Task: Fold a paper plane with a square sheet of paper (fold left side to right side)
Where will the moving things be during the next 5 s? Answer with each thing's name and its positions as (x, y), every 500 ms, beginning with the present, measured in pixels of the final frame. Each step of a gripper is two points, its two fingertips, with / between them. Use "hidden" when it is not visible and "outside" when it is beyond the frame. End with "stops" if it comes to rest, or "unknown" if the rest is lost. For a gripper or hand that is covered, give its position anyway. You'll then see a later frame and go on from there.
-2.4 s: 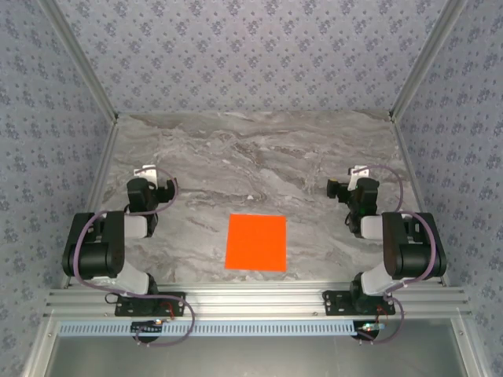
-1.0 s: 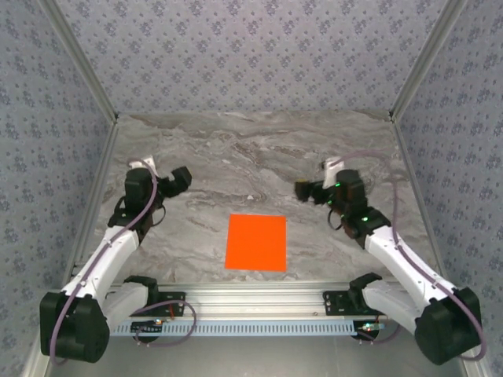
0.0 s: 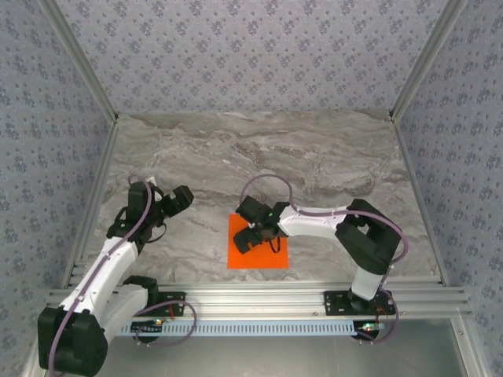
orange paper sheet: (258, 241) (262, 219) (262, 211) (262, 210) (262, 210) (262, 210) (262, 210) (261, 209) (259, 205) (260, 194) (258, 194)
robot's left gripper: (167, 205)/(188, 193) (165, 200)/(186, 187) (166, 201)/(188, 188) (184, 199)/(203, 186) (225, 211)/(244, 203) (243, 210)/(262, 203) (241, 212)/(259, 206) (242, 212)/(257, 207) (239, 213)/(254, 207) (219, 188)/(233, 182) (226, 170)/(236, 176)
robot's right gripper: (243, 244)/(266, 230) (244, 220)/(267, 209) (241, 209)/(263, 198) (249, 194)/(273, 184) (283, 203)/(308, 199) (281, 201)/(306, 200) (271, 211)/(297, 210) (266, 213)/(287, 213) (266, 215)/(276, 215) (268, 201)/(272, 201) (272, 201)/(274, 199)

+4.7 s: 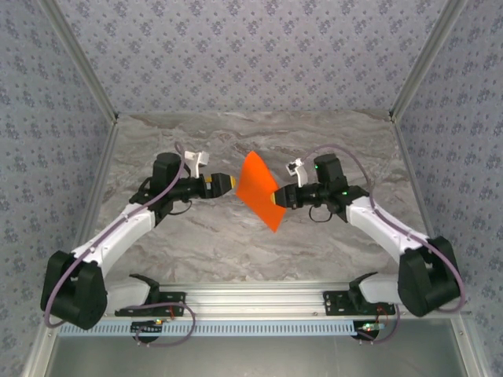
orange paper sheet: (260, 191) (257, 196) (259, 199) (255, 214) (258, 215) (263, 213) stops
robot's left gripper: (221, 183)/(234, 181) (228, 170)/(237, 178) (239, 184)/(239, 184) (235, 204)/(235, 204) (233, 202)/(233, 202) (246, 194)/(254, 190) (259, 193)/(263, 192) (260, 191)/(262, 190) (250, 195)/(259, 192) (251, 208)/(263, 205) (253, 210)/(261, 208)
robot's right gripper: (270, 198)/(273, 197) (273, 205)/(274, 202) (276, 198)/(279, 194) (289, 185)/(304, 182) (274, 210)/(277, 211) (273, 212)/(276, 213) (275, 192)/(282, 195) (264, 192)/(268, 195) (271, 199)/(271, 200) (275, 207)/(276, 207) (279, 199)/(288, 201)

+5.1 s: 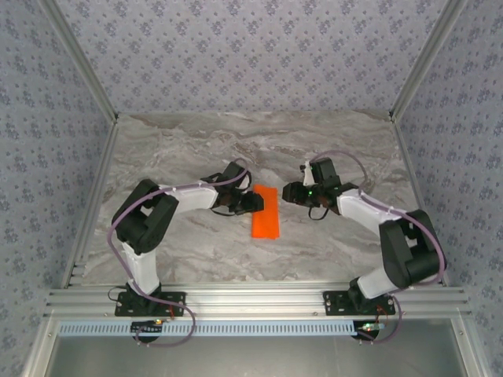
robot's right gripper: (283, 195)/(293, 197) (291, 201)/(301, 203) (291, 202)/(301, 204) (291, 202)/(302, 204) (291, 202)/(302, 204) (291, 202)/(302, 204) (291, 202)/(301, 205) (290, 203)/(301, 205) (290, 203)/(300, 205) (279, 206)/(288, 208) (278, 207)/(286, 209)

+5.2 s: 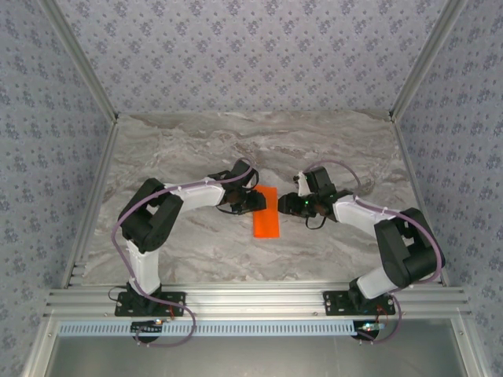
robot's left gripper: (252, 210)/(262, 208) (252, 210)/(262, 208) (252, 210)/(262, 207) (248, 197)/(258, 195) (261, 212)/(268, 211) (256, 212)/(263, 211) (250, 205)/(256, 203) (260, 203)/(265, 202) (253, 195)/(258, 193) (253, 194)/(257, 192) (244, 176)/(249, 174)
robot's right gripper: (277, 208)/(286, 209) (274, 215)/(278, 215) stops

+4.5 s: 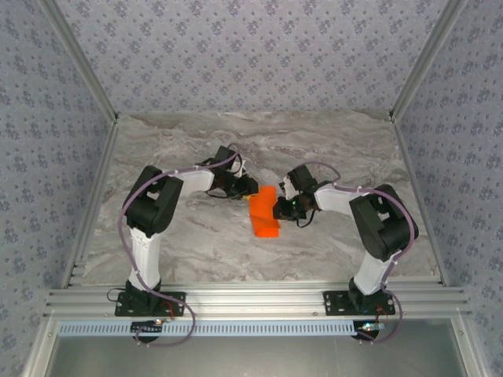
robot's left gripper: (253, 194)/(257, 192) (244, 175)/(249, 174) (257, 186)/(262, 185) (257, 202)/(262, 201) (257, 202)/(262, 201) (257, 202)/(262, 201) (259, 203)/(265, 202) (259, 212)/(265, 211) (256, 219)/(260, 219) (256, 231)/(259, 231) (258, 242)/(261, 242)
robot's right gripper: (274, 218)/(277, 218) (274, 218)/(276, 218) (274, 218)/(276, 218) (273, 217)/(276, 218) (271, 190)/(274, 190) (267, 194)/(269, 195) (268, 196)/(271, 197) stops

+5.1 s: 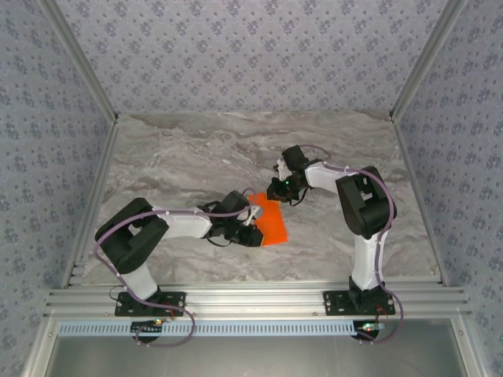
robot's left gripper: (258, 243)/(261, 243) (257, 250)/(260, 250) (259, 235)/(262, 235) (264, 240)/(267, 241) (258, 254)/(261, 254) (251, 222)/(256, 222) (261, 201)/(266, 200) (258, 202)/(263, 201) (258, 201)/(264, 200) (253, 198)/(263, 196) (249, 199)/(259, 197)
robot's right gripper: (268, 200)/(270, 200) (268, 200)/(270, 200) (268, 200)/(270, 200) (268, 200)/(270, 200) (268, 200)/(270, 200) (271, 195)/(277, 197) (287, 206)/(301, 208) (281, 216)/(293, 220) (280, 224)/(290, 229) (278, 220)/(288, 225) (273, 198)/(283, 202)

